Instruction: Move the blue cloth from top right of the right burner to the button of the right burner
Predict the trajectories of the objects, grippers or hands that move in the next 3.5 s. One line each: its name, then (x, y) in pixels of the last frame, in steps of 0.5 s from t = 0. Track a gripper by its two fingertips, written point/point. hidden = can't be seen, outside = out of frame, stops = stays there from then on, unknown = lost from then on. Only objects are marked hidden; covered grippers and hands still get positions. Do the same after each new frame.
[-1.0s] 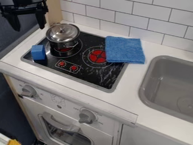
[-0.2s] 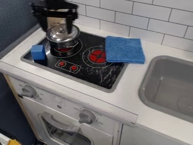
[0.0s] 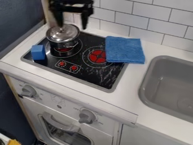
blue cloth: (125, 50) (125, 50) (125, 50) (124, 50) (120, 52) (110, 57) (97, 64) (89, 69)
black robot gripper: (61, 27)/(84, 29) (96, 31)/(117, 37) (109, 36)/(128, 43) (108, 43)/(125, 49) (103, 51)/(120, 57) (92, 59)/(110, 66) (77, 68)/(97, 75) (65, 76)/(86, 83)

